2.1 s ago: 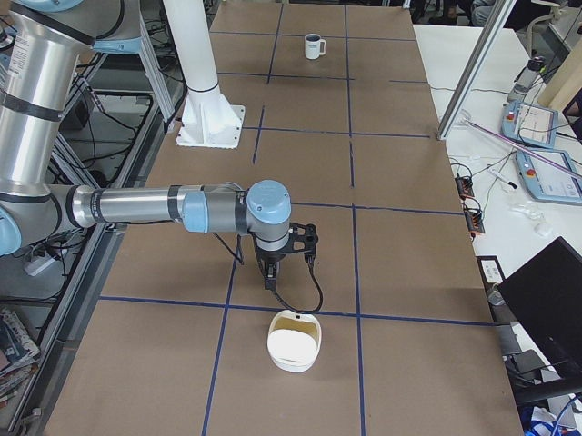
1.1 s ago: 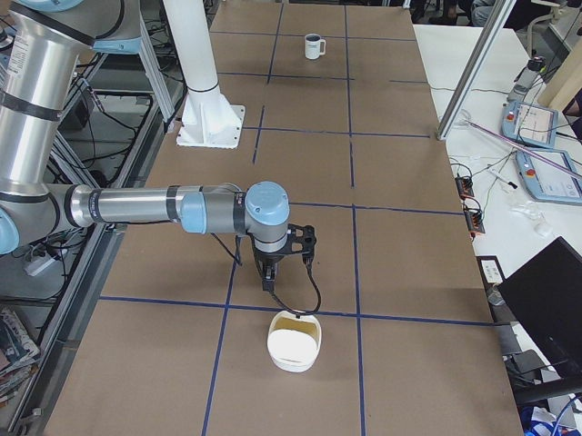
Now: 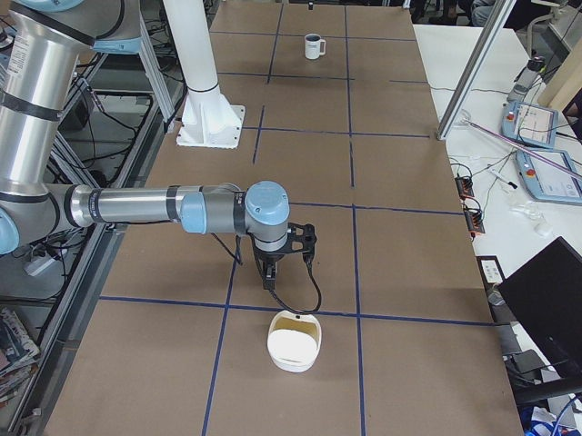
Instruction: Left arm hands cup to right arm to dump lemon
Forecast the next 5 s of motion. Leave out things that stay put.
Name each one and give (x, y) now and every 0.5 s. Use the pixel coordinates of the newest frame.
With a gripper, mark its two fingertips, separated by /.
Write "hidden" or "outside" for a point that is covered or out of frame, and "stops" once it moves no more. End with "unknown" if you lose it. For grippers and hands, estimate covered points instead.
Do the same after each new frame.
white mug: (314, 46) (314, 47) (314, 48) (315, 49) (317, 59) (319, 69) (320, 78) (319, 86) (318, 94) (316, 100) (312, 101)
robot's left gripper: (312, 9)/(311, 15) (313, 27)/(314, 34) (314, 41)/(315, 47) (315, 47)/(315, 48) (320, 52)/(320, 52) (322, 61)/(322, 61) (322, 78)/(322, 78) (329, 89)/(329, 89) (322, 92)/(323, 92) (314, 96)/(314, 96) (309, 97)/(309, 97)
robot's right gripper: (273, 253)/(271, 284) (273, 251)/(272, 282) (273, 249)/(272, 280) (276, 246)/(277, 277) (289, 229)/(295, 258) (318, 180)/(326, 206) (334, 129)/(343, 150) (318, 104)/(328, 121) (304, 100)/(314, 113) (300, 100)/(311, 113) (300, 103)/(311, 114)

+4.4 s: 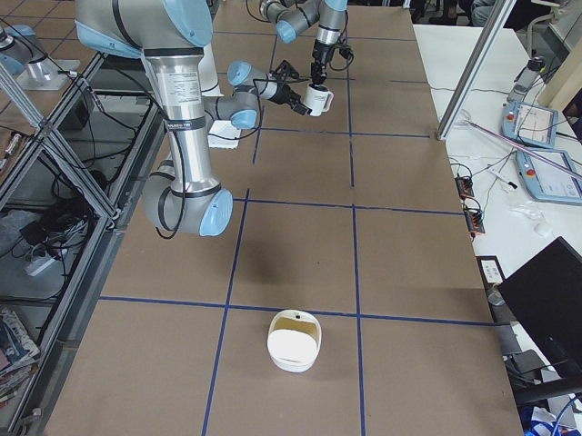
white mug: (317, 100) (313, 101) (309, 102) (308, 102) (308, 102) (313, 119) (321, 145) (326, 176) (307, 241) (293, 291) (297, 289)
robot's left gripper: (316, 95)/(316, 95) (309, 97)/(310, 97) (306, 96)/(306, 97) (304, 97)/(304, 97) (302, 94)/(304, 97) (311, 75)/(316, 80) (309, 67)/(315, 71) (308, 66)/(314, 70) stops
robot's right gripper: (300, 100)/(311, 113) (300, 102)/(311, 114) (300, 104)/(311, 115) (301, 105)/(311, 115) (302, 106)/(312, 115) (303, 111)/(313, 120) (312, 139)/(320, 152) (322, 176)/(329, 195) (310, 239)/(313, 267) (297, 274)/(290, 302) (311, 271)/(299, 289)

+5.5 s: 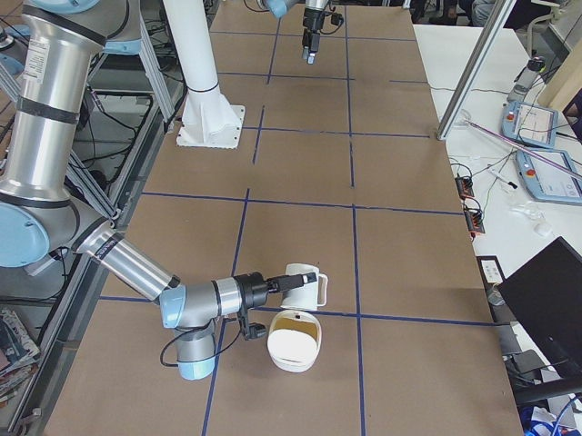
white mug: (302, 287) (303, 284) (304, 282) (318, 267) (343, 241) (368, 214) (374, 174) (355, 133) (330, 103) (318, 96) (311, 92)
robot's left gripper: (308, 62)/(313, 66) (308, 61)/(313, 64) (307, 60)/(312, 63) (306, 59)/(311, 62) (306, 59)/(311, 62) (308, 58)/(313, 62) (312, 59)/(317, 63) (315, 61)/(320, 65) (318, 63)/(324, 68) (318, 64)/(325, 70) (308, 72)/(314, 79)
robot's right gripper: (316, 277)/(303, 279) (318, 288)/(304, 278) (316, 285)/(302, 272) (330, 262)/(316, 258) (359, 233)/(342, 235) (380, 200)/(364, 211) (379, 161)/(373, 184) (354, 121)/(357, 143) (322, 100)/(327, 116) (309, 97)/(315, 109) (310, 94)/(316, 104)

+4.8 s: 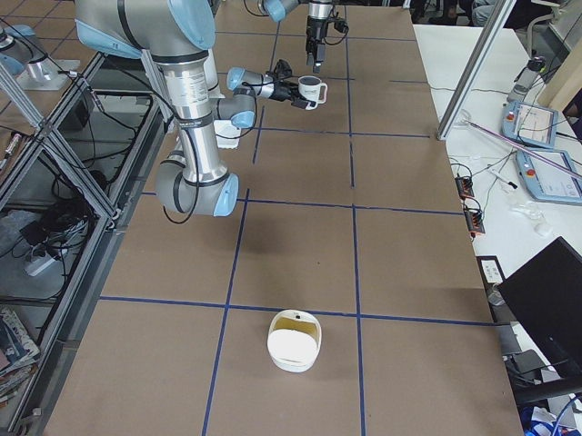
white mug: (311, 93) (311, 92) (311, 91) (312, 89) (314, 83) (313, 68) (312, 51) (311, 43) (311, 43) (310, 47) (310, 49)
robot's left gripper: (313, 68)/(319, 74) (305, 76)/(310, 83) (306, 82)/(308, 84) (307, 83)/(307, 83) (311, 75)/(311, 76) (317, 57)/(318, 57) (312, 45)/(312, 45) (310, 36)/(310, 36) (309, 37)/(309, 37) (308, 43)/(308, 43) (309, 43)/(309, 44)
robot's right gripper: (309, 95)/(315, 106) (310, 94)/(316, 103) (310, 94)/(316, 103) (309, 94)/(316, 104) (307, 104)/(315, 112) (308, 104)/(316, 114) (315, 115)/(325, 127) (325, 137)/(337, 156) (325, 163)/(333, 186) (322, 171)/(330, 195) (320, 172)/(329, 196)

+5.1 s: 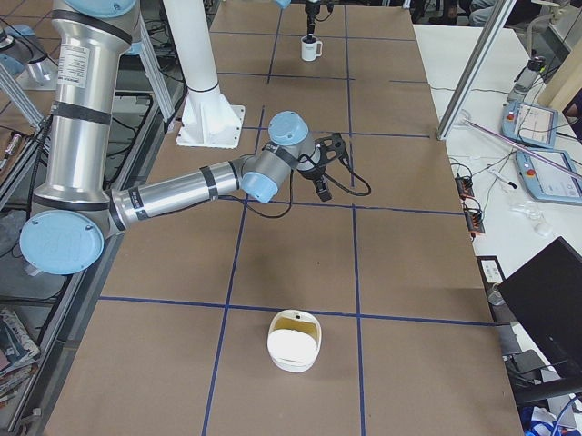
robot's left gripper: (310, 41)/(310, 44) (320, 17)/(322, 22) (325, 1)/(323, 7) outside/(320, 1) outside outside outside outside stops
robot's right gripper: (320, 173)/(328, 197) (312, 191)/(318, 218) (289, 231)/(295, 259) (274, 259)/(275, 291) (273, 255)/(269, 288) (269, 257)/(264, 289) (266, 260)/(261, 293) (267, 266)/(262, 298) (268, 265)/(264, 297) (269, 262)/(266, 294) (271, 260)/(269, 292)

